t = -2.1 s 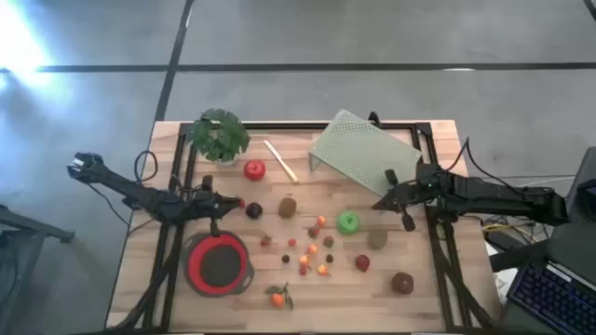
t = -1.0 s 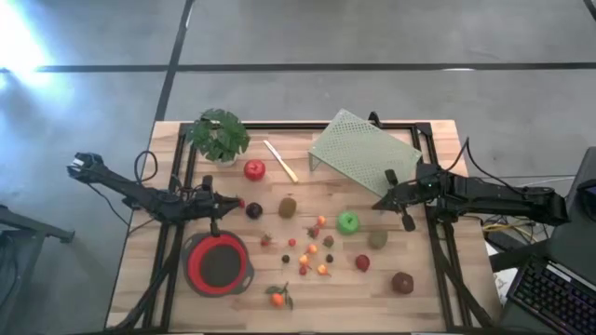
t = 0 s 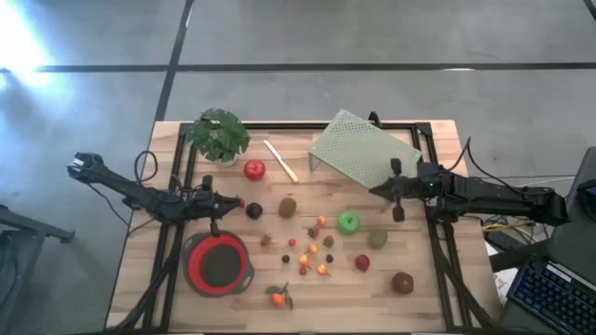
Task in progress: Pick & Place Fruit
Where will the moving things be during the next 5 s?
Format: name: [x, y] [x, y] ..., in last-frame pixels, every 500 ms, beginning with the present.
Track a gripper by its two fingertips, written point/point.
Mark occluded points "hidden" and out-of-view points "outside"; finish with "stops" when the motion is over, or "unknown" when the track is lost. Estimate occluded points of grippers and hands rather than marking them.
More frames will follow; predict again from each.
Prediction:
red and gray colander: [217, 264] [217, 264] [217, 264] [217, 264] [217, 264] [217, 264] [217, 264] [217, 264] [218, 265] [231, 259] [270, 231]
robot's left gripper: [242, 202]/[242, 204] [242, 202]/[242, 204] [241, 195]/[241, 198] [240, 194]/[241, 205] [226, 221]/[225, 234] [215, 227]/[216, 239] [213, 225]/[214, 234] [212, 230]/[213, 237] [214, 233]/[214, 236] [221, 231]/[222, 233] [259, 201]/[259, 202]
robot's right gripper: [368, 190]/[368, 190] [378, 167]/[378, 167] [380, 163]/[380, 163] [375, 166]/[375, 166] [368, 174]/[368, 174] [367, 176]/[367, 176] [366, 178]/[366, 178] stops

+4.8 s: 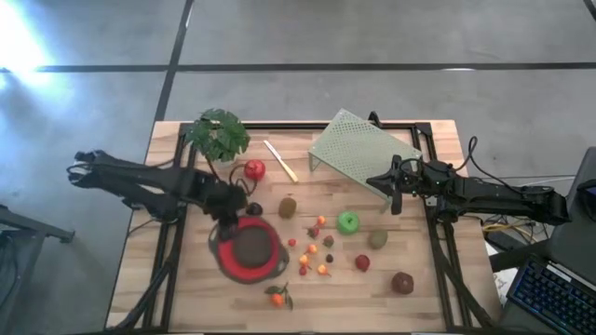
red and gray colander: [249, 249] [290, 209] [316, 176] [342, 143] [344, 136] stops
robot's left gripper: [240, 219]/[240, 220] [277, 164]/[278, 165] [308, 121]/[309, 122] [318, 125]/[319, 125] [320, 121]/[321, 122] [320, 121]/[322, 123] [318, 118]/[325, 123] [310, 109]/[317, 116] [289, 99]/[296, 108] [277, 104]/[284, 117] [262, 119]/[270, 133]
robot's right gripper: [366, 181]/[366, 181] [366, 180]/[366, 179] [367, 178]/[367, 178] [373, 188]/[373, 188] stops

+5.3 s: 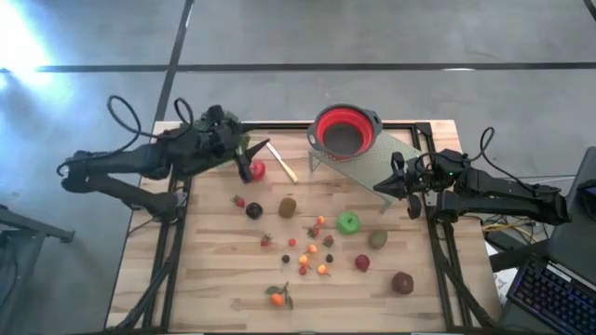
robot's left gripper: [262, 124]/[270, 138] [276, 164]/[279, 179] [274, 214]/[273, 229] [272, 221]/[271, 236] stops
robot's right gripper: [373, 188]/[373, 188] [373, 190]/[373, 189] [372, 191]/[372, 191] [367, 194]/[367, 194] [366, 204]/[366, 204] [361, 210]/[361, 210] [360, 219]/[360, 219] [358, 226]/[358, 226] [362, 227]/[362, 227] [357, 230]/[357, 229] [352, 230]/[355, 222]

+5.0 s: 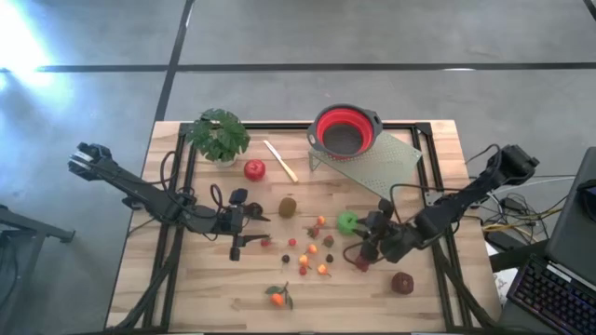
green apple: [347, 222] [347, 222] [347, 222] [347, 222] [348, 222] [346, 222] [344, 221] [340, 210] [342, 185] [350, 151] [353, 129]
robot's right gripper: [352, 230]/[355, 222] [349, 228]/[352, 221] [348, 224]/[351, 219] [347, 222]/[351, 215] [349, 220]/[350, 218] [349, 222]/[349, 221] [344, 223]/[344, 223] [342, 211]/[342, 211] [347, 180]/[347, 180] [352, 144]/[352, 144] [355, 121]/[355, 121]

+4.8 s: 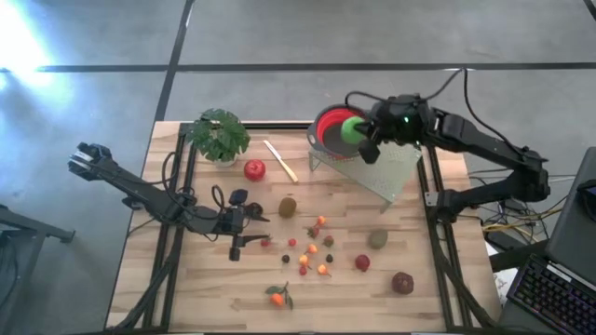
robot's right gripper: [355, 126]/[355, 126] [351, 120]/[351, 120] [351, 127]/[351, 127] [353, 128]/[353, 128] [353, 126]/[357, 121] [351, 129]/[354, 122] [341, 160]/[343, 156] [357, 201]/[357, 198] [370, 227]/[371, 224] [372, 247]/[374, 237] [368, 258]/[371, 243]

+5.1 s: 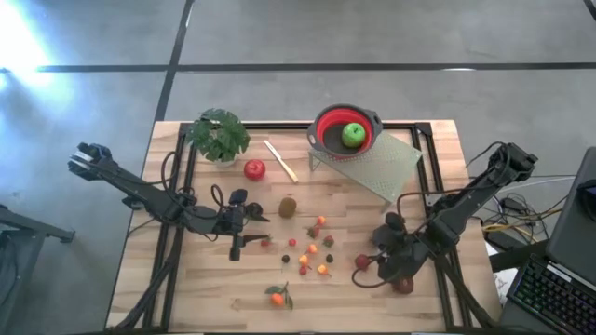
robot's right gripper: [369, 257]/[372, 242] [376, 267]/[380, 251] [390, 283]/[394, 268] [396, 288]/[399, 273] [382, 281]/[383, 267] [395, 282]/[402, 263] [404, 288]/[416, 269] [406, 283]/[417, 266] [405, 280]/[417, 263] [401, 284]/[413, 267] [397, 288]/[411, 268]

